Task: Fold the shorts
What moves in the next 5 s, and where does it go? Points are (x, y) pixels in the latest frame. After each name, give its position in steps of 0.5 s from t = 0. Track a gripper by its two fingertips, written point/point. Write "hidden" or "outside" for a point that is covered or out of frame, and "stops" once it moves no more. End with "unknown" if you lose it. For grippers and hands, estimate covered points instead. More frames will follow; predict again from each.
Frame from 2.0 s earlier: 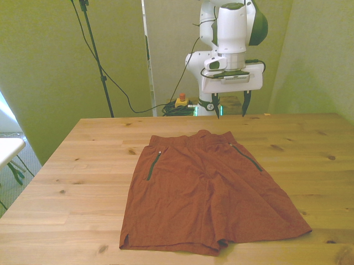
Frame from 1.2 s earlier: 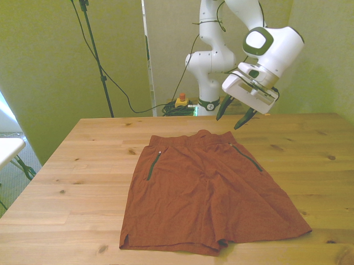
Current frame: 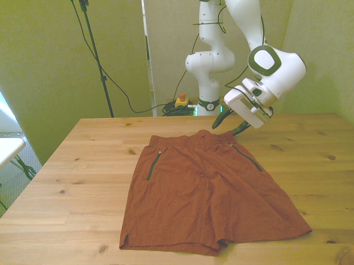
rust-orange shorts: (204, 195) (204, 195) (204, 195) (204, 195) (203, 192) (196, 185) (189, 183) (181, 184) (179, 184) stops
gripper: (215, 127)/(228, 136) (218, 131)/(229, 138) (223, 135)/(229, 139) (227, 138)/(228, 138) (219, 117)/(219, 117) (192, 107)/(192, 107) (167, 104)/(167, 104) (141, 128)/(141, 128) (133, 130)/(137, 132) (124, 117)/(136, 123) (137, 91)/(157, 102)

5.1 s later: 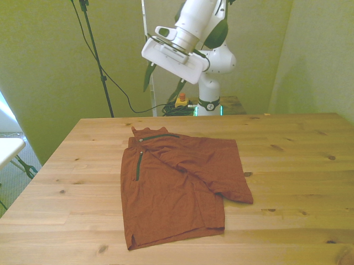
gripper: (143, 91)/(164, 102) (185, 105)/(204, 118) (228, 123)/(239, 134) (231, 125)/(238, 133) (219, 131)/(227, 139) (217, 135)/(226, 144) (217, 140)/(227, 149) (220, 143)/(227, 149) (224, 148)/(228, 151) (228, 153)/(228, 153) (225, 152)/(225, 152)

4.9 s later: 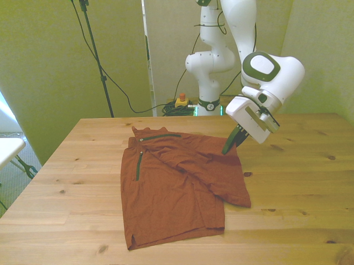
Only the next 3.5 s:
rust-orange shorts: (179, 184) (176, 185) (171, 189) (169, 191) (164, 193) (159, 195) stops
gripper: (225, 152)/(225, 152) (214, 157)/(214, 157) (192, 168)/(192, 168) (152, 173)/(152, 173) (122, 186)/(122, 186) (100, 179)/(105, 183) (155, 177)/(174, 185) (235, 126)/(263, 123)

